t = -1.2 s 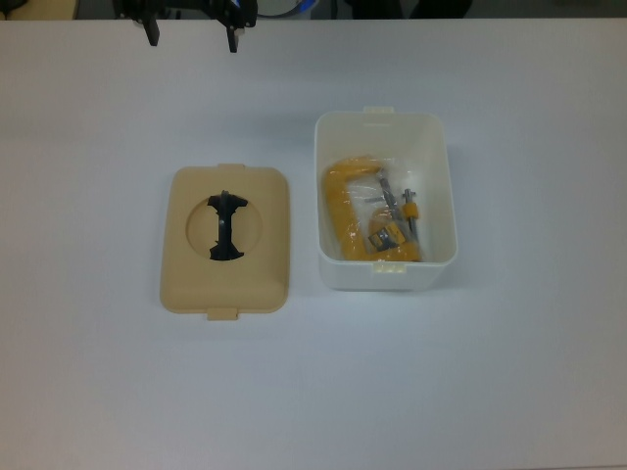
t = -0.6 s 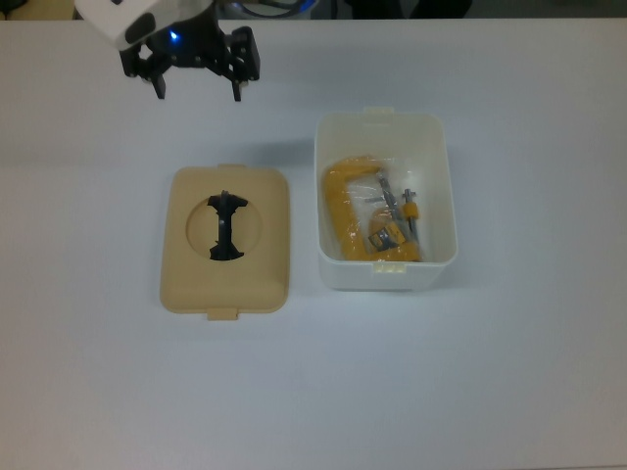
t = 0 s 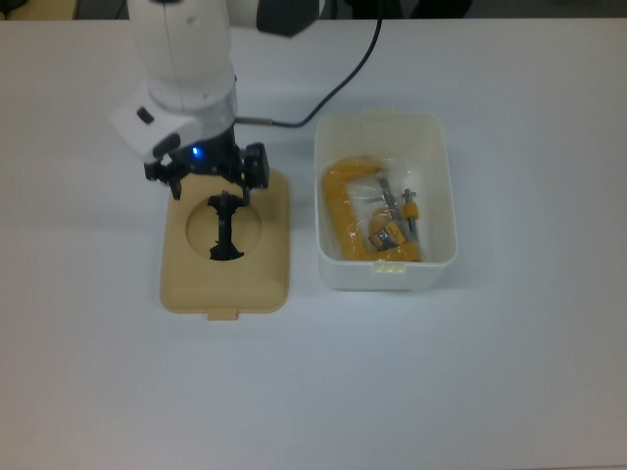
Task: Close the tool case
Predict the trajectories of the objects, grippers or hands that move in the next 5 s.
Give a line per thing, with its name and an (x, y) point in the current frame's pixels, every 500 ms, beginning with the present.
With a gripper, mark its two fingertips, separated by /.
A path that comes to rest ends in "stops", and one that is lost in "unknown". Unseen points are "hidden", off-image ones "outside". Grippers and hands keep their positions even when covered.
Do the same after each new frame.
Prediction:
tan lid with black handle: (225, 241) (225, 241) (225, 241) (225, 241) (220, 240) (195, 189) (266, 145) (343, 151) (370, 168) (384, 185) (379, 187)
gripper: (183, 195)/(247, 199) (211, 221)/(270, 223) (213, 220)/(260, 223) (216, 222)/(235, 223) (223, 222)/(230, 223) (176, 166)/(184, 166) (255, 104)/(263, 105) (352, 116)/(359, 116) (391, 152)/(398, 152) (390, 156)/(398, 157) (385, 161)/(393, 162)

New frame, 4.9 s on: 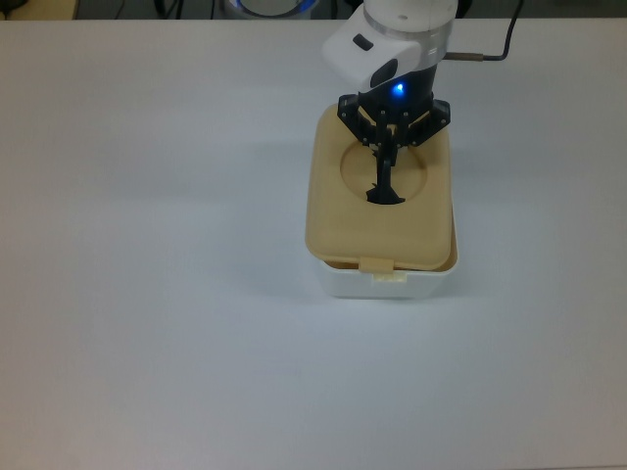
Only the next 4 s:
gripper: (385, 161)/(392, 162) (367, 170)/(394, 172) (339, 137)/(401, 142) (225, 91)/(297, 97) (148, 69)/(220, 78) (128, 44)/(201, 55) (129, 45)/(202, 55) (135, 49)/(208, 58) (140, 53)/(213, 61)

